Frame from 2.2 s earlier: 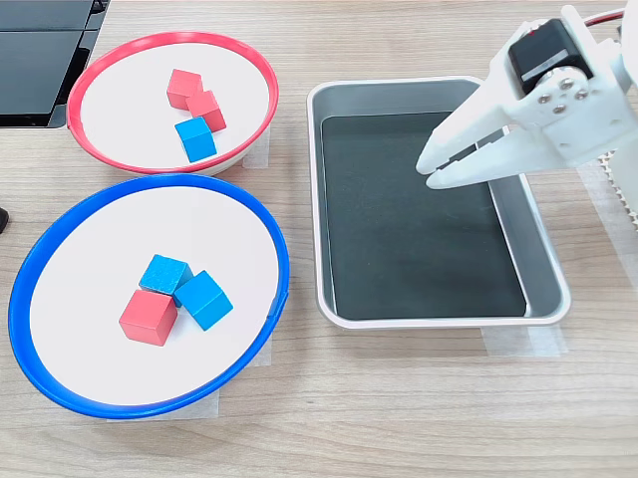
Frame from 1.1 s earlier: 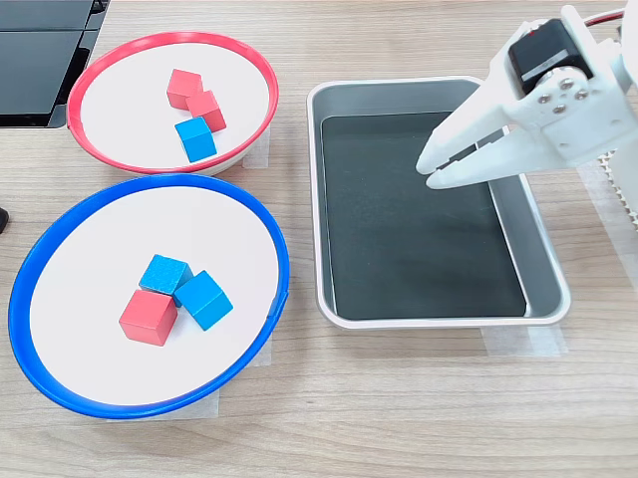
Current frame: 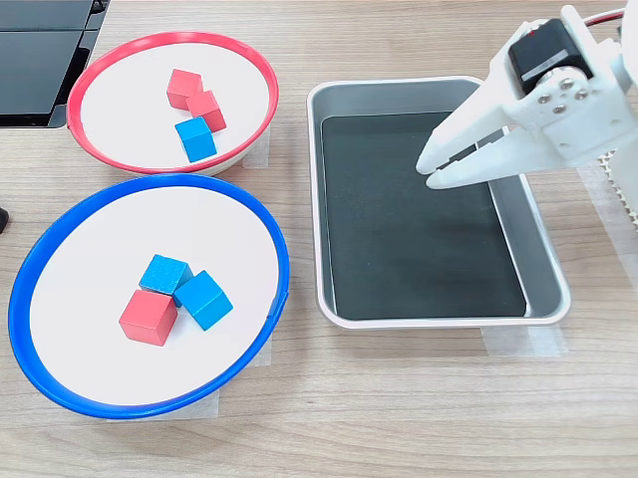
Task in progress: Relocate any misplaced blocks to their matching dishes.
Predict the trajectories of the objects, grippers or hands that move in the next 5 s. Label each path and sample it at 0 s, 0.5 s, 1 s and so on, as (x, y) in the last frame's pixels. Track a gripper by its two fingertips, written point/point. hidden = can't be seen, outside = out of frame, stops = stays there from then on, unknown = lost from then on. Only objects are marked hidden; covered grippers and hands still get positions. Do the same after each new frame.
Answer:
gripper: (442, 146)/(442, 146) (442, 146)/(442, 146) (444, 151)/(444, 151) (439, 83)/(439, 83) (362, 23)/(362, 23) (284, 24)/(276, 24) (238, 76)/(223, 79) (217, 109)/(187, 117) (218, 126)/(189, 136) (214, 136)/(202, 141) (216, 133)/(215, 133)

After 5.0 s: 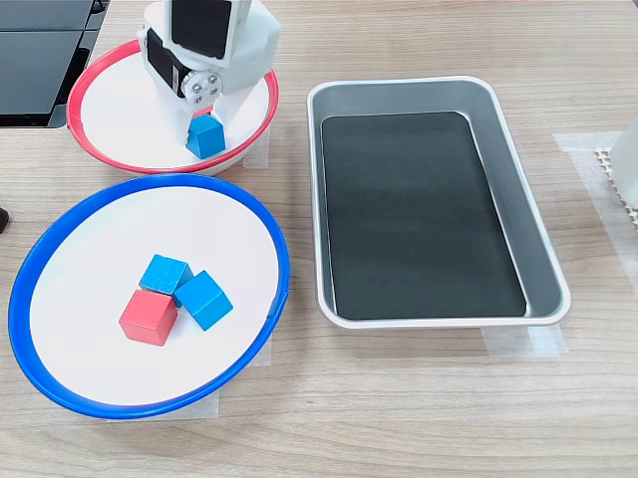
blue cube: (205, 136) (144, 172) (198, 211) (198, 238) (184, 261) (181, 266) (181, 266) hidden hidden hidden hidden
red cube: (149, 318) (149, 318) (149, 318) (144, 326) (138, 336) (137, 338) (137, 338) (137, 338) (137, 338) (137, 338) (132, 318)
blue cube: (166, 279) (166, 279) (166, 279) (161, 286) (154, 296) (153, 298) (153, 298) (153, 298) (153, 298) hidden hidden
gripper: (216, 133)/(215, 133) (158, 165)/(157, 166) (199, 216)/(198, 217) (209, 197)/(203, 201) (211, 200)/(194, 213) (166, 233)/(145, 238) (185, 246)/(142, 227) (179, 296)/(138, 279) (186, 312)/(142, 295) (188, 334)/(146, 318) (178, 339)/(145, 326)

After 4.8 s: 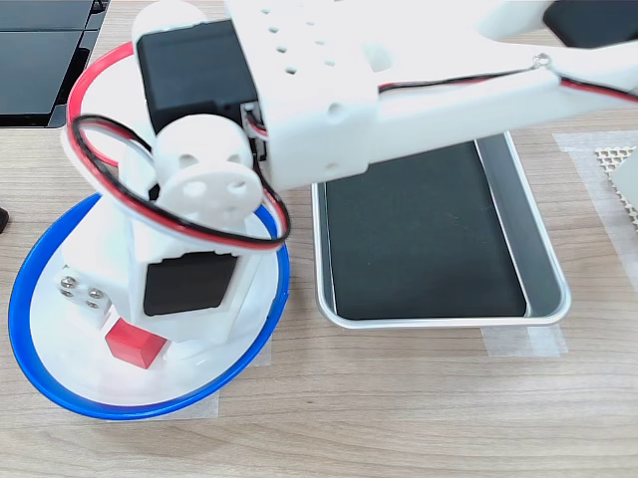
red cube: (137, 338) (125, 288) (114, 239) (103, 189) (144, 110) (168, 84) (197, 119) (210, 144) (204, 140) stops
gripper: (181, 338)/(144, 324) (174, 337)/(162, 333) (180, 321)/(178, 320) (131, 206)/(130, 206) (164, 103)/(162, 103) (192, 96)/(191, 96) (215, 136)/(214, 136) (229, 143)/(221, 145) (204, 94)/(174, 100) (222, 61)/(220, 62) (303, 61)/(303, 61)

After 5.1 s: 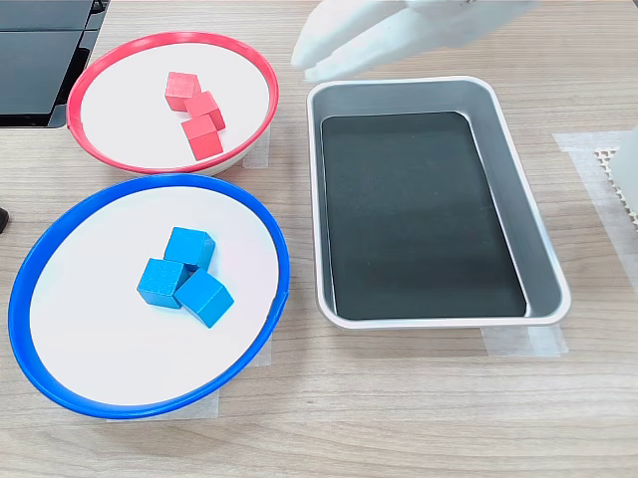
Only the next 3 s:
gripper: (307, 56)/(307, 56) (378, 55)/(378, 55) (421, 111)/(421, 111) (426, 134)/(426, 134) stops

